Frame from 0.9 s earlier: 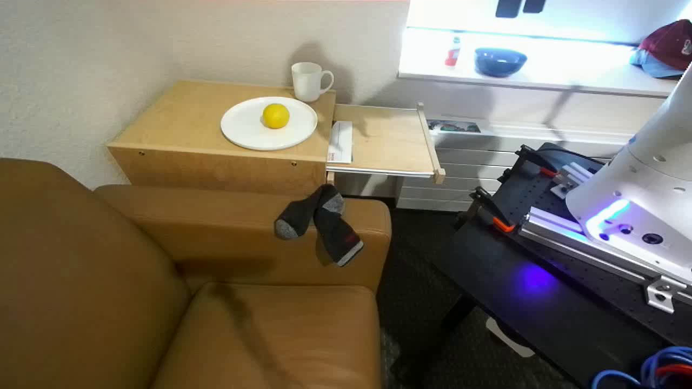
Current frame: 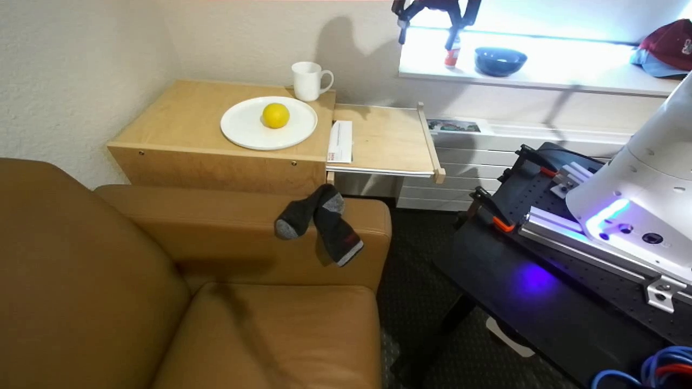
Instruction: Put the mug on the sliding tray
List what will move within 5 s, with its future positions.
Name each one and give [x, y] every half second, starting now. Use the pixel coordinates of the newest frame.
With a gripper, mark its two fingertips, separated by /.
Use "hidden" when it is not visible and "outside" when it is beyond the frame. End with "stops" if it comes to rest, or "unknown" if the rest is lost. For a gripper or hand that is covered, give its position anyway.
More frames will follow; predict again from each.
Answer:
gripper: [444, 48]/[404, 43] [436, 49]/[395, 43] [388, 63]/[356, 50] [384, 65]/[353, 52] [344, 74]/[326, 56] [342, 75]/[325, 56] [326, 84]/[313, 65] [322, 87]/[309, 67] [320, 91]/[307, 71] [317, 91]/[309, 78] [316, 86]/[315, 84]

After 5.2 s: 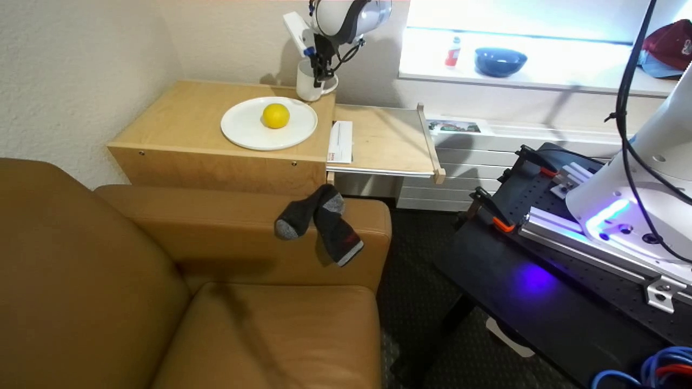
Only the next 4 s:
white mug: [314, 80] [326, 71] [352, 76] [379, 83] [386, 105] [391, 127] [392, 135] stops
gripper: [317, 86]/[316, 85] [329, 77]/[329, 76] [373, 66]/[371, 65] [394, 78]/[392, 77] [402, 100]/[401, 100] [402, 129]/[401, 128] [403, 141]/[401, 139] [408, 145]/[396, 133] [412, 111]/[390, 87]

